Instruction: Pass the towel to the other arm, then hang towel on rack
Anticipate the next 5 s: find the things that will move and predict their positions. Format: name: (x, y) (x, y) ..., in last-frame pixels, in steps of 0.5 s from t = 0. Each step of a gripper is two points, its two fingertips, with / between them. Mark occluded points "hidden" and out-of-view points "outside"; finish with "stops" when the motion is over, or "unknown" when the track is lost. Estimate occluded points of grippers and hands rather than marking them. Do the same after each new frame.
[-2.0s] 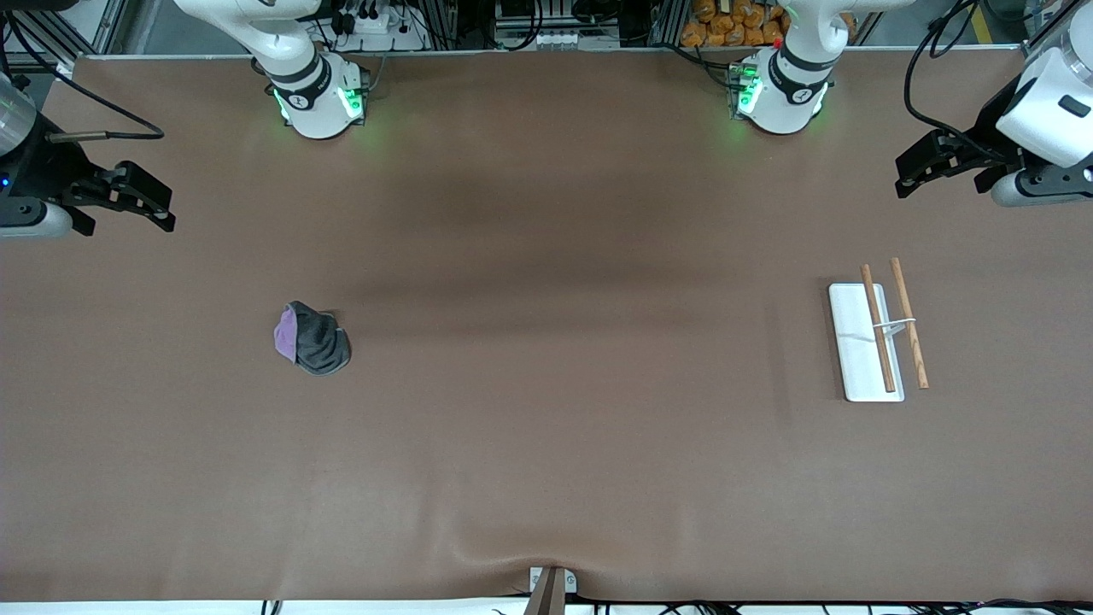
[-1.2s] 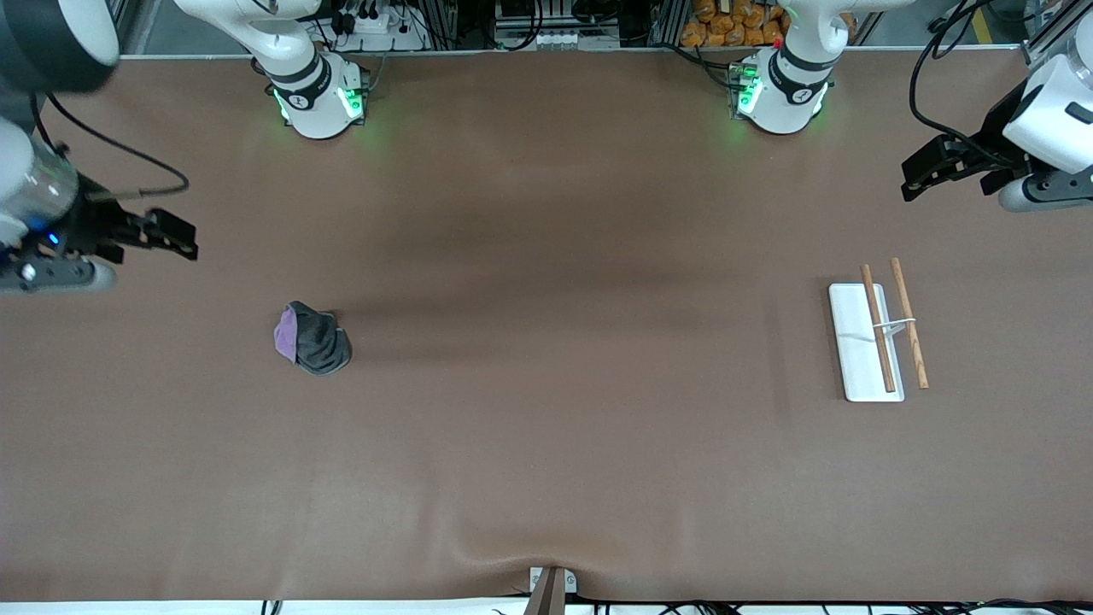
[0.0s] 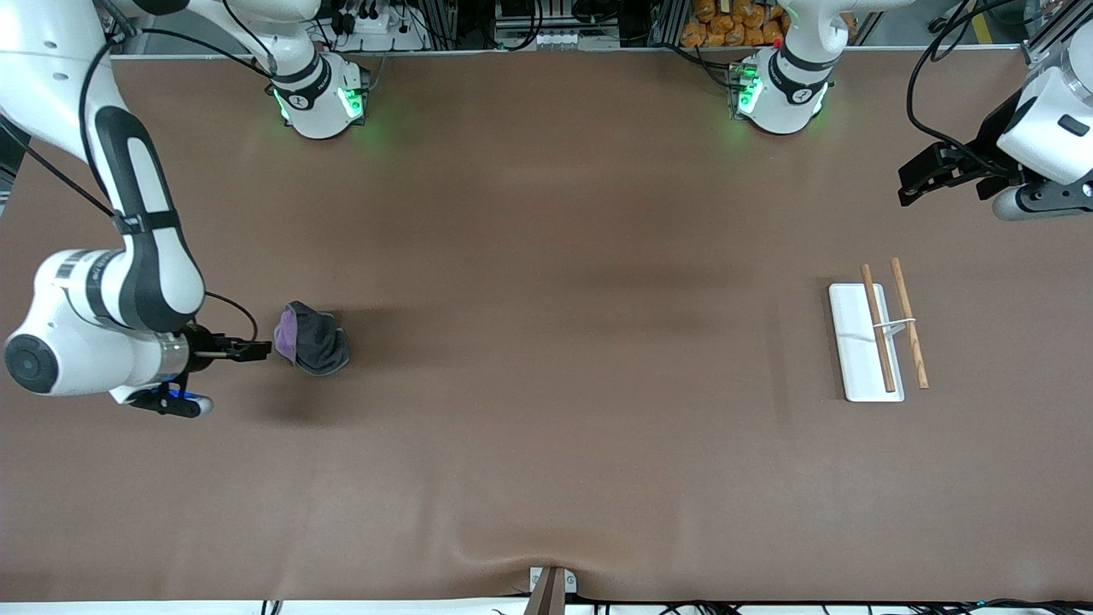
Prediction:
grey and purple towel: (312, 338) (312, 338) (313, 338) (314, 338) (314, 331) (328, 309) (385, 267) (440, 254) (513, 257) (582, 291) (601, 306)
robot's left gripper: (904, 200)/(976, 194) (904, 201)/(975, 194) (903, 202)/(974, 195) (901, 204)/(972, 198) (900, 205)/(971, 198) (899, 205)/(970, 199) (890, 213)/(959, 208) (861, 241)/(928, 238) (817, 265)/(871, 251) (745, 287)/(783, 253) (695, 335)/(716, 287)
robot's right gripper: (223, 338)/(267, 346) (252, 332)/(290, 340) (273, 317)/(305, 324) (290, 321)/(293, 321) (284, 316)/(285, 316) (307, 293)/(308, 293) (366, 242)/(368, 243) (426, 217)/(428, 219) (519, 223)/(520, 225) (590, 261)/(591, 263) (610, 279)/(610, 281)

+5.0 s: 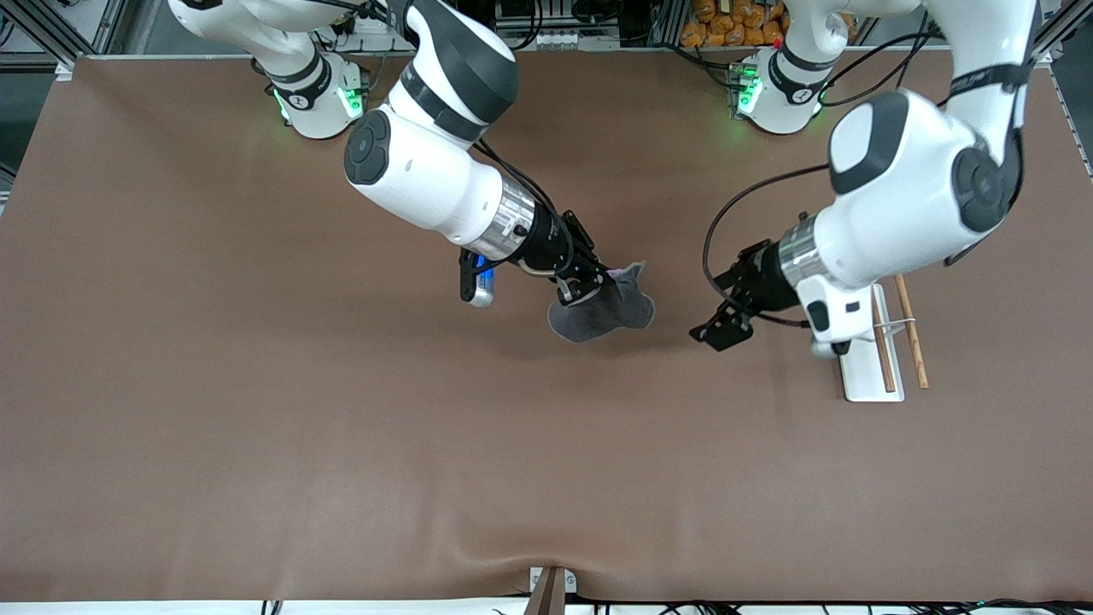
grey and purple towel: (601, 306) (601, 307) (601, 308) (608, 311) (635, 319) (725, 327) (822, 331) (873, 330) (896, 323) stops
robot's left gripper: (696, 335)/(716, 286) (653, 345)/(671, 296) (638, 340)/(654, 297) (639, 323)/(641, 317) (665, 330)/(665, 329) (766, 334)/(768, 333) (853, 329)/(854, 329) (922, 325)/(923, 325) (959, 320)/(960, 320) (960, 326)/(962, 326) (960, 331)/(979, 333)
robot's right gripper: (610, 279)/(610, 281) (610, 281)/(610, 282) (610, 281)/(610, 283) (610, 281)/(610, 283) (607, 280)/(608, 290) (582, 246)/(592, 297) (488, 209)/(505, 268) (384, 199)/(418, 250) (260, 226)/(308, 261) (138, 267)/(208, 269) (75, 257)/(147, 248)

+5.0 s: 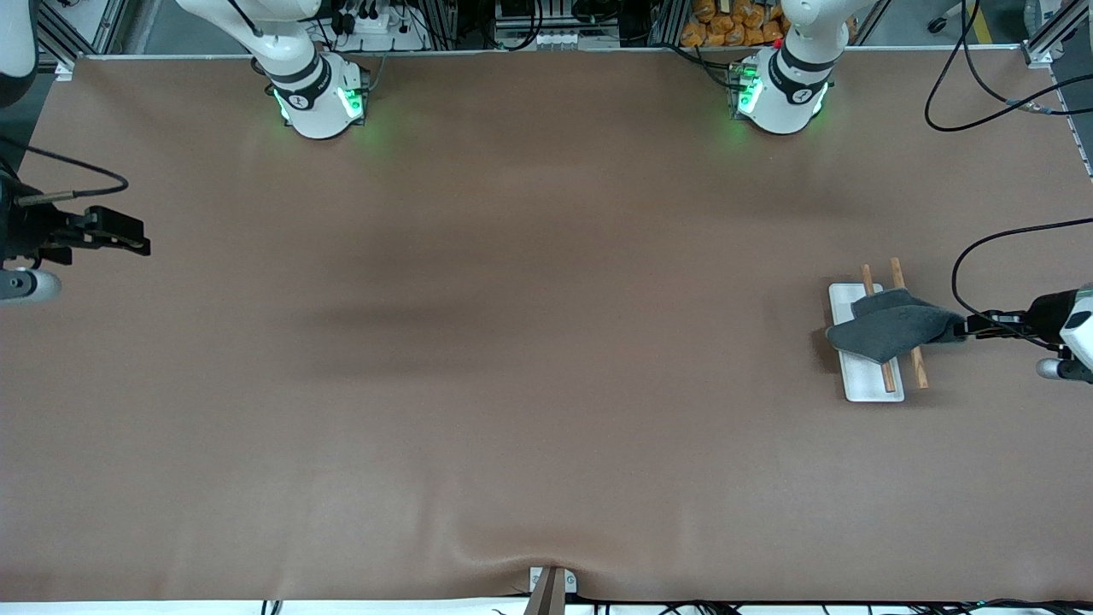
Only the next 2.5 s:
robot's left gripper: (960, 331)/(978, 333) (1003, 338)/(1053, 349) (970, 314)/(1033, 318) (934, 266)/(1002, 265) (915, 231)/(986, 228) (919, 207)/(991, 203)
robot's right gripper: (75, 257)/(147, 248) (95, 215)/(165, 208) (44, 220)/(123, 214) (53, 224)/(129, 217) (74, 223)/(150, 213) (91, 223)/(167, 211)

